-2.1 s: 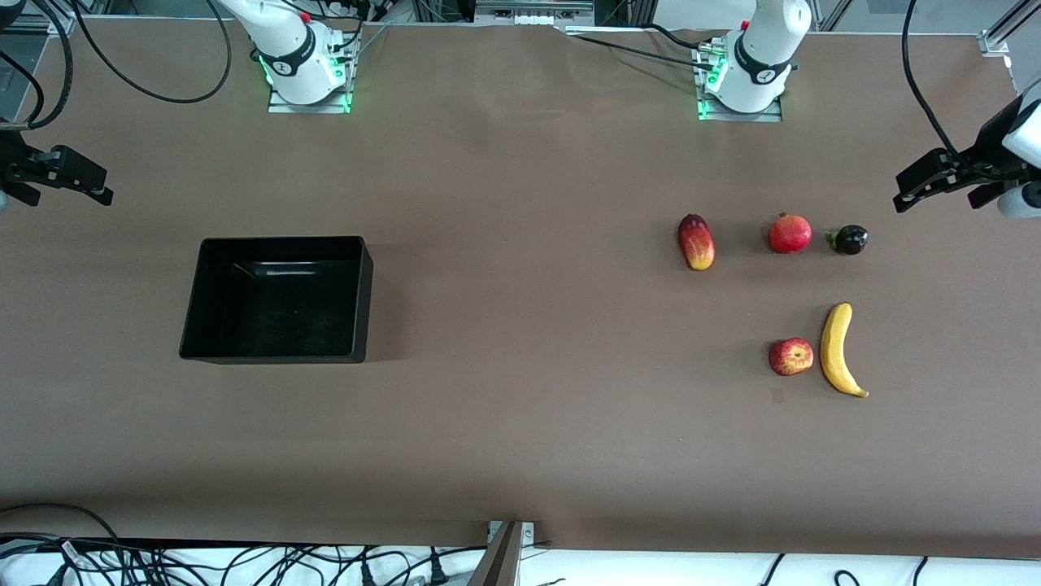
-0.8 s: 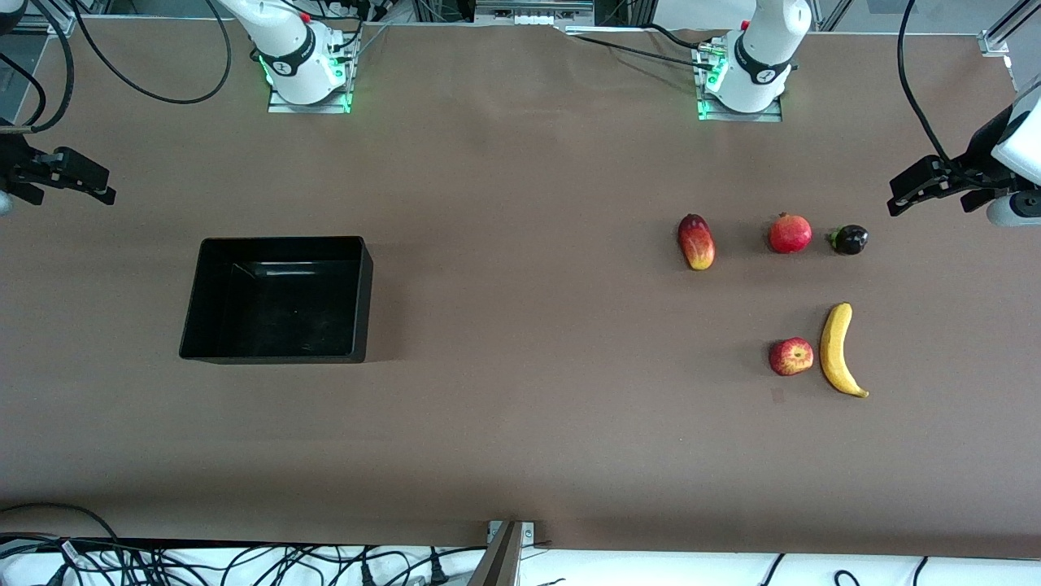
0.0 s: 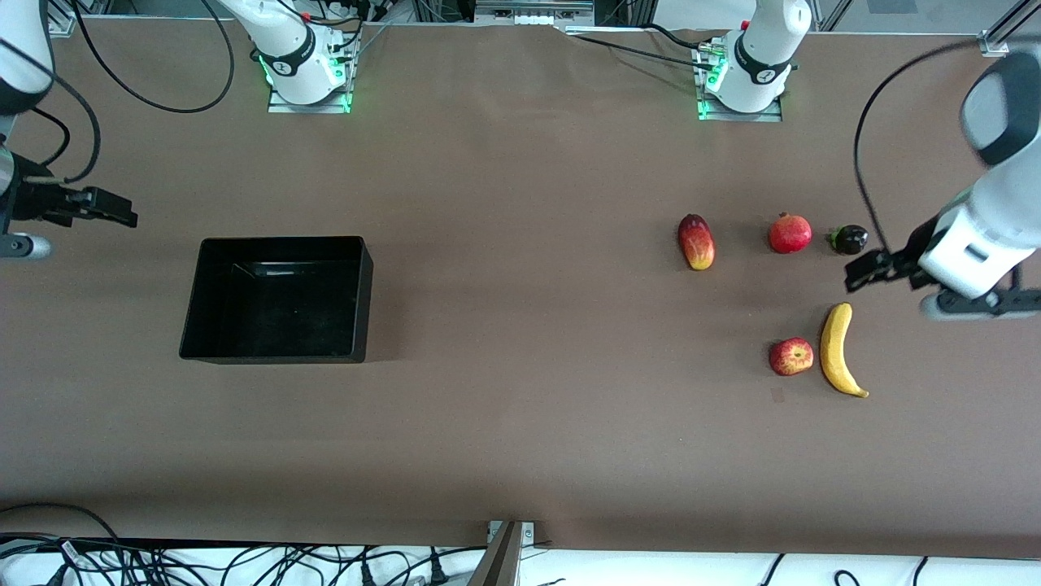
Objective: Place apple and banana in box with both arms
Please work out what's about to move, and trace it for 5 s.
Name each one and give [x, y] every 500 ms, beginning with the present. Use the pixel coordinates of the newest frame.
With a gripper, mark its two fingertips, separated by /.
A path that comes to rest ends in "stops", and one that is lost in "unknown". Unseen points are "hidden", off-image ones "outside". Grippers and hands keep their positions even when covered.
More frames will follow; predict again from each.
black box: [276, 300] [276, 300] [276, 300] [275, 302] [279, 311] [344, 308] [491, 305] [548, 325] [574, 324] [588, 318] [587, 315]
red-yellow apple: [792, 356] [792, 356] [792, 356] [792, 356] [790, 352] [765, 327] [689, 295] [658, 284] hidden hidden hidden
robot's left gripper: [851, 285]/[910, 283] [789, 365]/[834, 361] [768, 367]/[809, 364] [772, 371]/[800, 367] [772, 369]/[800, 366] [750, 337]/[781, 332] [674, 307]/[705, 299] [643, 293]/[673, 283] [614, 288]/[644, 279] [592, 297]/[621, 288] [560, 294]/[588, 287]
robot's right gripper: [71, 218]/[131, 219] [132, 268]/[182, 270] [169, 284]/[212, 285] [198, 288]/[204, 288] [193, 298]/[196, 298] [248, 293]/[251, 292] [403, 286]/[406, 286] [468, 306]/[470, 306] [497, 309]/[499, 309] [503, 308]/[506, 308] [469, 325]/[502, 325]

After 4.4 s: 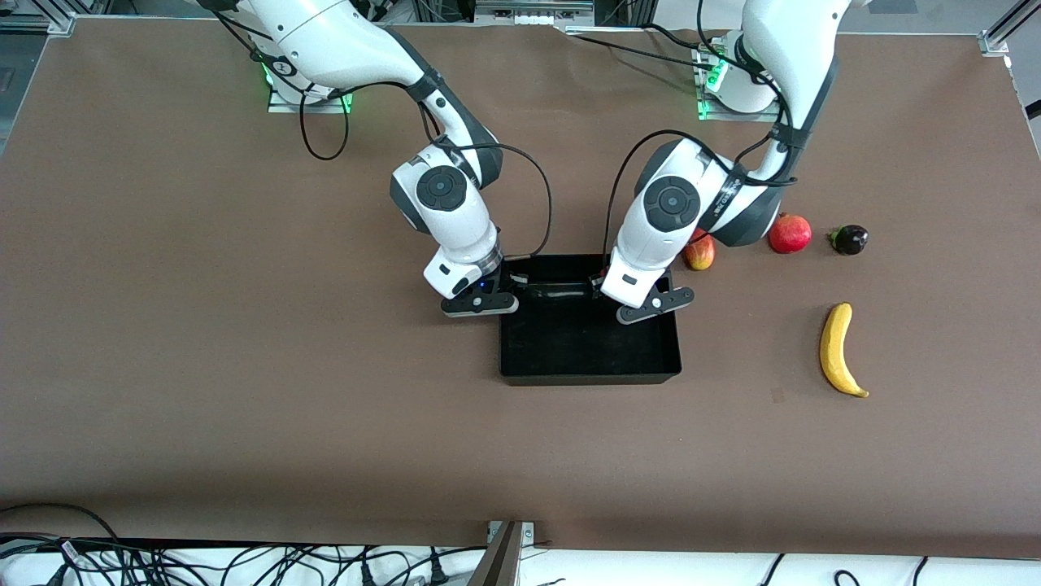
yellow banana: [838, 350] [838, 350] [838, 350] [838, 350] [838, 350] [838, 350] [838, 350] [838, 350] [838, 350] [838, 349] [789, 330]
robot's left gripper: [601, 296]/[630, 287] [565, 294]/[594, 286] [547, 295]/[575, 289] [540, 295]/[567, 290] [539, 297]/[576, 289] [609, 319]/[652, 301] [730, 345]/[776, 332] [817, 348]/[863, 345] [802, 358]/[845, 360] [814, 357]/[840, 359] [783, 348]/[800, 348]
robot's right gripper: [503, 308]/[505, 308] [485, 319]/[509, 318] [403, 325]/[450, 331] [303, 317]/[355, 323] [172, 288]/[234, 287] [96, 270]/[161, 265] [60, 236]/[124, 224] [39, 206]/[108, 195] [48, 211]/[114, 203] [54, 211]/[120, 207] [19, 211]/[89, 208]

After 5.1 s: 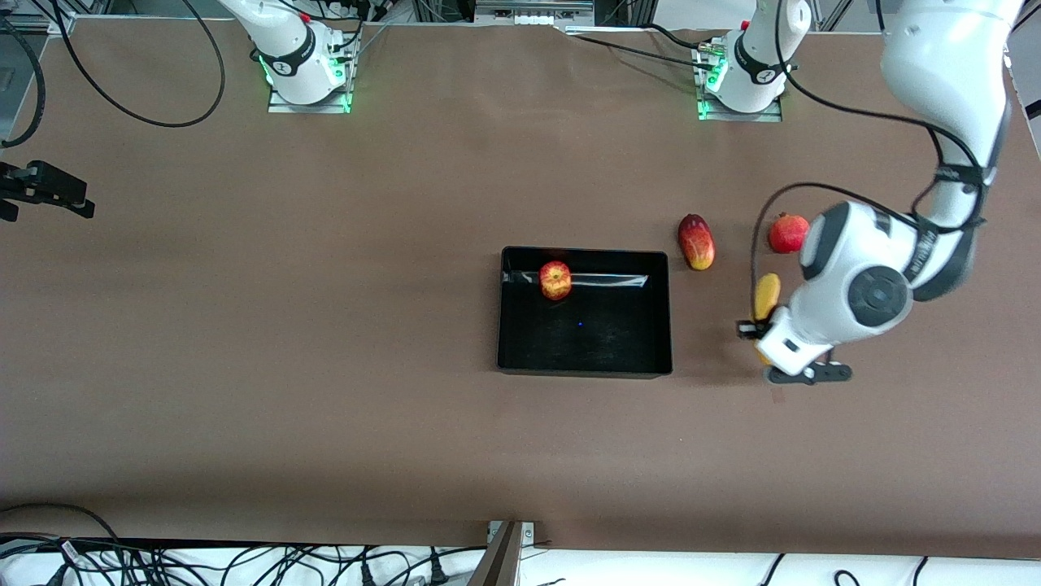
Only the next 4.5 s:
yellow banana: [769, 322] [696, 308] [623, 294] [600, 297] [608, 310] [611, 319] stops
robot's left gripper: [749, 336]/[767, 335] [649, 301]/[666, 298] [577, 297]/[593, 295] [584, 314]/[600, 312] [592, 322]/[607, 320] [592, 333]/[612, 329] [587, 338]/[621, 329] [630, 313]/[678, 300] [749, 236]/[809, 233] [876, 189]/[944, 184]

